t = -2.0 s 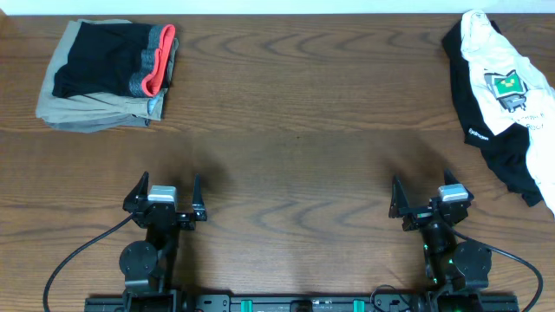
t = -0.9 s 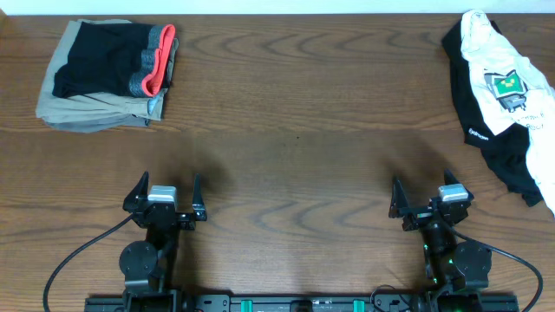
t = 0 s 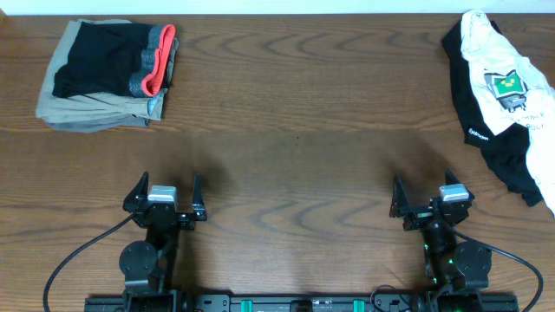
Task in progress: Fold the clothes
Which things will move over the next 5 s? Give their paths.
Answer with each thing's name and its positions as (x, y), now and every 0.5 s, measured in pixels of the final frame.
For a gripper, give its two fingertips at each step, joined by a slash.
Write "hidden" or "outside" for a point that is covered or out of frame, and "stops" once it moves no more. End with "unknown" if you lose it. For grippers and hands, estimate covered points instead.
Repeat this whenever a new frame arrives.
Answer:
white printed T-shirt: (512, 98) (512, 98) (512, 98) (512, 98) (512, 98) (512, 98) (512, 100) (512, 101) (502, 97) (465, 91) (342, 100)
robot's left gripper: (151, 175)/(198, 180) (151, 175)/(198, 180) (146, 152)/(194, 157) (150, 121)/(197, 125) (187, 109)/(227, 115) (204, 106)/(242, 113) (213, 104)/(250, 112) (213, 99)/(250, 107) (214, 92)/(251, 101) (177, 82)/(218, 87) (143, 107)/(187, 105)
robot's right gripper: (397, 175)/(444, 170) (400, 172)/(449, 166) (410, 136)/(462, 131) (391, 74)/(437, 73) (420, 38)/(465, 40) (480, 54)/(510, 65) (490, 80)/(515, 92) (515, 101)/(515, 101) (539, 66)/(539, 66) (458, 17)/(458, 17) (349, 41)/(349, 41)

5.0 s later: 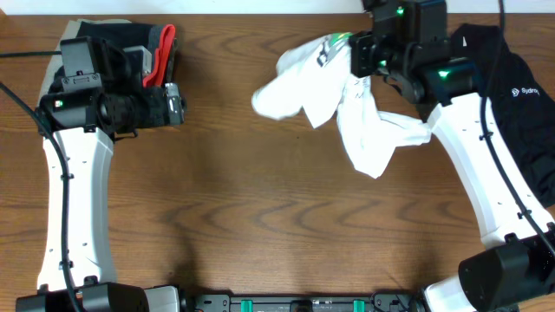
white printed T-shirt: (342, 100) (340, 126) (338, 129) (338, 126) (338, 122) stops
robot's left gripper: (143, 107)/(187, 105) (138, 116)/(183, 116) (129, 118)/(175, 116) (152, 124)/(196, 125) (229, 115)/(264, 135) (260, 117)/(288, 141) (270, 113)/(292, 134) (273, 113)/(290, 130) (278, 120)/(288, 130) (283, 109)/(283, 110) (271, 96)/(272, 97)
robot's right gripper: (349, 41)/(349, 41) (313, 89)/(313, 89) (306, 95)/(306, 95) (301, 77)/(335, 75) (354, 77)/(386, 83) (358, 78)/(388, 82) (360, 78)/(387, 82) (360, 79)/(387, 82) (360, 79)/(387, 82) (361, 79)/(387, 82) (361, 86)/(386, 90)

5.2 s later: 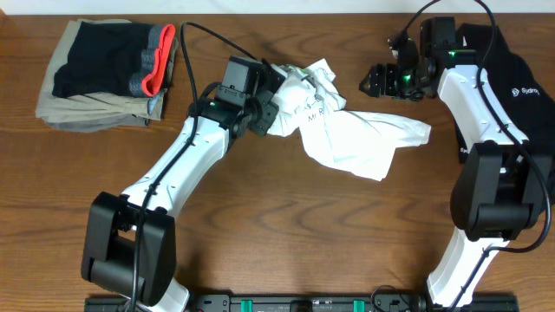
white printed T-shirt: (336, 121) (332, 121) (328, 121) (323, 120) (318, 120) (312, 120) (309, 118) (308, 115) (309, 130) (311, 144) (312, 146)
robot's left gripper: (268, 104)/(269, 105) (268, 114)/(274, 118) (258, 118)/(258, 119) (223, 75)/(224, 75) (225, 77)/(226, 78) (225, 79)/(226, 80) (225, 80)/(226, 81) (209, 80)/(210, 80) (167, 96)/(169, 96) (158, 111)/(160, 111) (211, 78)/(212, 78)
robot's right gripper: (361, 86)/(387, 90) (361, 86)/(387, 90) (365, 94)/(386, 96) (352, 131)/(376, 130) (358, 172)/(382, 175) (357, 165)/(380, 170) (372, 165)/(372, 165) (412, 141)/(412, 141) (451, 144)/(451, 144) (447, 134)/(447, 134) (413, 105)/(413, 105)

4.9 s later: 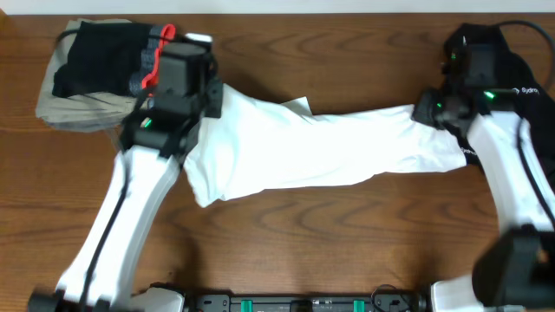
white printed T-shirt: (312, 147) (313, 144) (314, 142) (314, 142) (314, 142) (314, 142) (313, 136) (311, 119) (305, 142) (323, 189) (326, 170)
robot's left gripper: (201, 78)/(202, 79) (221, 87)/(222, 87) (221, 86)/(222, 86) (218, 86)/(219, 86) (218, 86)/(219, 86) (218, 86)/(219, 86) (215, 83)/(216, 83) (154, 48)/(155, 48) (107, 100)/(109, 100) (111, 135)/(113, 135) (179, 48)/(180, 48)
robot's right gripper: (423, 110)/(423, 110) (391, 95)/(410, 99) (393, 129)/(413, 134) (399, 139)/(415, 143) (401, 140)/(414, 144) (404, 142)/(409, 143) (410, 124)/(410, 124) (473, 75)/(473, 75) (520, 108)/(520, 108) (550, 133)/(550, 133) (496, 64)/(496, 64)

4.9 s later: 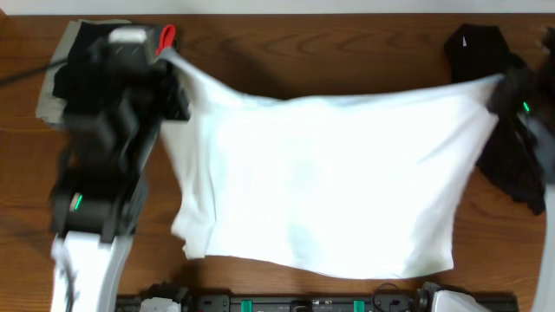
white printed T-shirt: (327, 176) (320, 130) (321, 131) (319, 134) (319, 140) stops
robot's left gripper: (172, 56)/(173, 56) (210, 16)/(211, 16) (222, 31)/(223, 31) (211, 64)/(212, 64) (195, 69)/(196, 69) (201, 108)/(202, 108) (201, 133)/(202, 133) (183, 147)/(221, 146) (157, 148)/(199, 140) (170, 201)/(208, 181) (203, 207)/(225, 198)
robot's right gripper: (506, 71)/(506, 71) (452, 41)/(452, 41) (430, 51)/(430, 51) (419, 79)/(419, 79) (429, 76)/(429, 76) (432, 89)/(432, 89) (434, 103)/(434, 103) (425, 102)/(445, 109) (432, 114)/(457, 123) (434, 145)/(457, 154) (425, 155)/(446, 163)

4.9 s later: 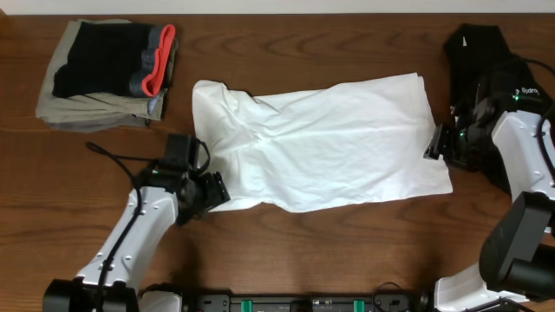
white printed T-shirt: (319, 144) (319, 144) (323, 143) (324, 140) (326, 138) (328, 135) (328, 135) (328, 135) (322, 137) (318, 138) (323, 135)
robot's left gripper: (198, 205)/(227, 193) (215, 197)/(216, 197) (218, 162)/(218, 161) (212, 128)/(213, 127) (197, 133)/(233, 124) (190, 165)/(230, 162) (225, 161)/(255, 172) (238, 166)/(243, 167) (228, 170)/(229, 170) (229, 186)/(230, 186) (228, 147)/(229, 147)

